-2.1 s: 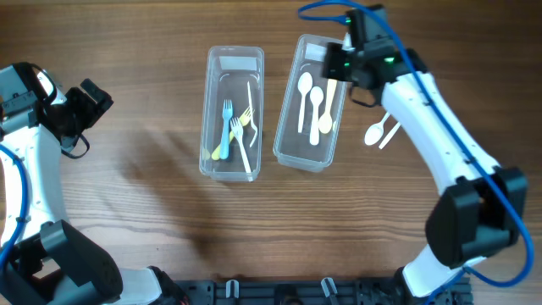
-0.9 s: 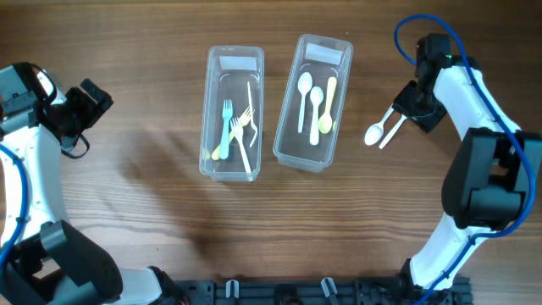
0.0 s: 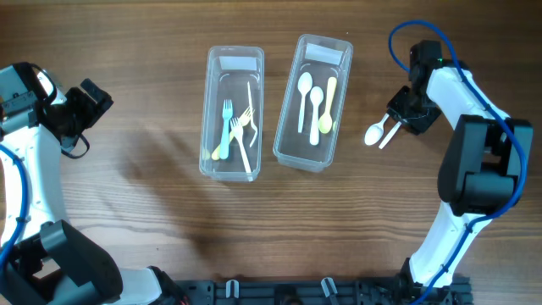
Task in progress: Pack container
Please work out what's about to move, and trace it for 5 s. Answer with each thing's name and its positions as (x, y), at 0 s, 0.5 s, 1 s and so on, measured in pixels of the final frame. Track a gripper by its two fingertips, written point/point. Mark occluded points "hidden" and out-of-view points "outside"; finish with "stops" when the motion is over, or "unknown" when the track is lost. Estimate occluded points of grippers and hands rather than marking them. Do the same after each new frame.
white plastic spoon: (400, 123) (398, 129) (386, 65) (308, 105) (308, 113) stops
white plastic spoon: (384, 119) (384, 119) (384, 119) (384, 119) (384, 119) (384, 119) (384, 123) (358, 94) (318, 76) (302, 100) (302, 100)
robot's right gripper: (397, 119)/(410, 129) (399, 132)/(400, 132) (376, 37)/(377, 37) (299, 83)/(323, 86) (414, 61)/(437, 74) (377, 110)/(396, 121) (383, 122)/(383, 123) (394, 66)/(395, 66) (311, 70)/(327, 73) (367, 35)/(410, 45) (386, 27)/(434, 34)

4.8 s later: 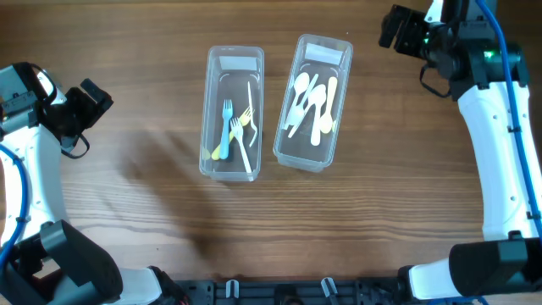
robot's left gripper: (81, 127)/(109, 97) (81, 127)/(109, 97) (81, 127)/(109, 97) (81, 127)/(109, 97) (81, 127)/(109, 97) (81, 127)/(109, 97) (81, 127)/(109, 97) (81, 127)/(109, 97) (81, 127)/(109, 97) (81, 127)/(109, 97) (38, 122)/(78, 89)
robot's right gripper: (385, 22)/(430, 34) (387, 29)/(436, 32) (387, 30)/(437, 29) (461, 88)/(538, 87) (402, 143)/(455, 140) (385, 156)/(433, 150) (379, 158)/(426, 151) stops

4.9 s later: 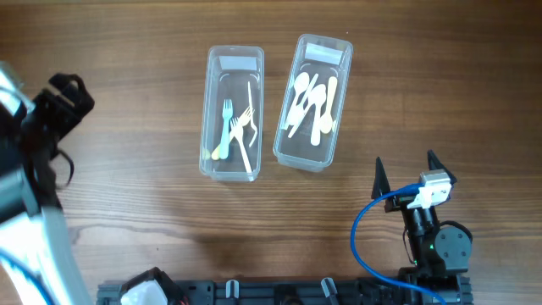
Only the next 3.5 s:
robot's left gripper: (43, 112)/(79, 80) (63, 177)/(112, 154) (112, 163)/(153, 151) (128, 170)/(167, 160) stops

